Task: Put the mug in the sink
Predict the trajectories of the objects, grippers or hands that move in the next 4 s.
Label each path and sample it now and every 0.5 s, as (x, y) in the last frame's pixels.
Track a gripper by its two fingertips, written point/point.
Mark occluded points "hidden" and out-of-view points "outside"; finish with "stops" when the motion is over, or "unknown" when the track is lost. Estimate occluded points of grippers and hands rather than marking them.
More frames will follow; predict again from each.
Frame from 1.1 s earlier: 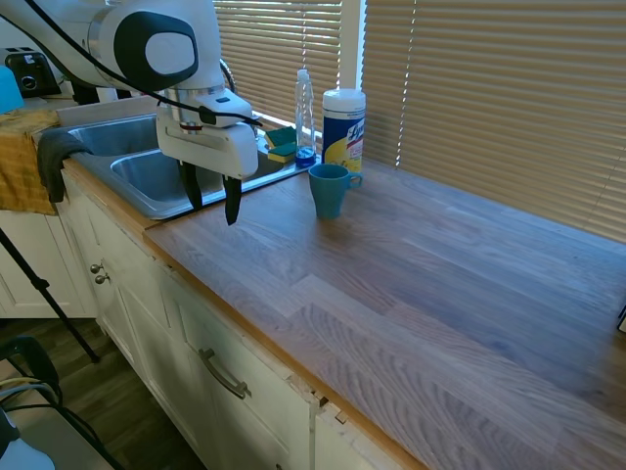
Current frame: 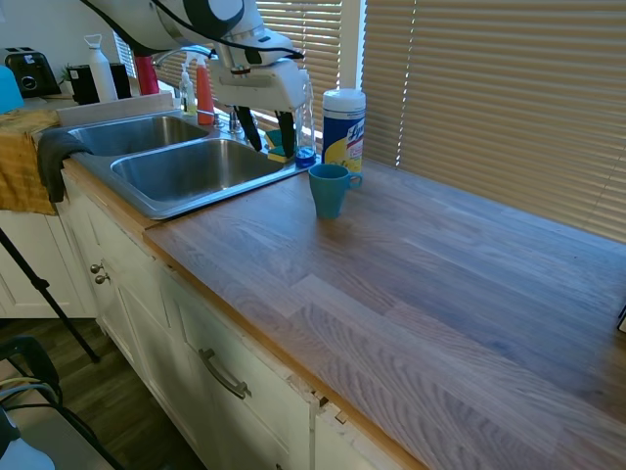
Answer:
teal mug: (330, 190) (330, 190) (329, 190) (328, 188) (326, 187) (314, 171) (274, 147) (235, 144) hidden
robot gripper: (258, 151)/(289, 157) (295, 166)/(321, 172) (301, 183)/(324, 187) (303, 185)/(320, 188) (306, 184)/(317, 186) (297, 169)/(305, 171) (258, 144)/(266, 146) (220, 155)/(228, 157) (222, 194)/(230, 196)

